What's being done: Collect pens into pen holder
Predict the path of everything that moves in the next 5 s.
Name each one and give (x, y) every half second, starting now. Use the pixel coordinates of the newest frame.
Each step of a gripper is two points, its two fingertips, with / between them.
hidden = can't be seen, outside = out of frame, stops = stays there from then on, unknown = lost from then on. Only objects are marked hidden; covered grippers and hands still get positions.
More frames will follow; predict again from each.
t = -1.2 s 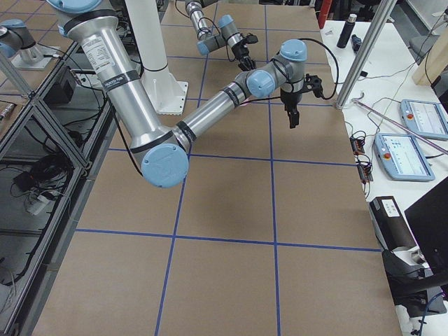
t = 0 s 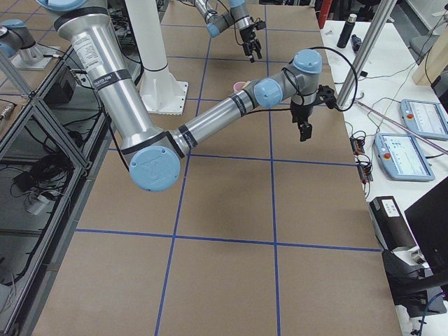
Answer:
robot's left gripper: (260, 59)/(253, 62) (261, 36)/(255, 42) (264, 10)/(257, 17) outside outside outside stops
robot's right gripper: (295, 123)/(303, 140) (295, 156)/(304, 176) (274, 203)/(282, 226) (256, 223)/(262, 247) (255, 224)/(260, 248) (256, 222)/(261, 247) stops

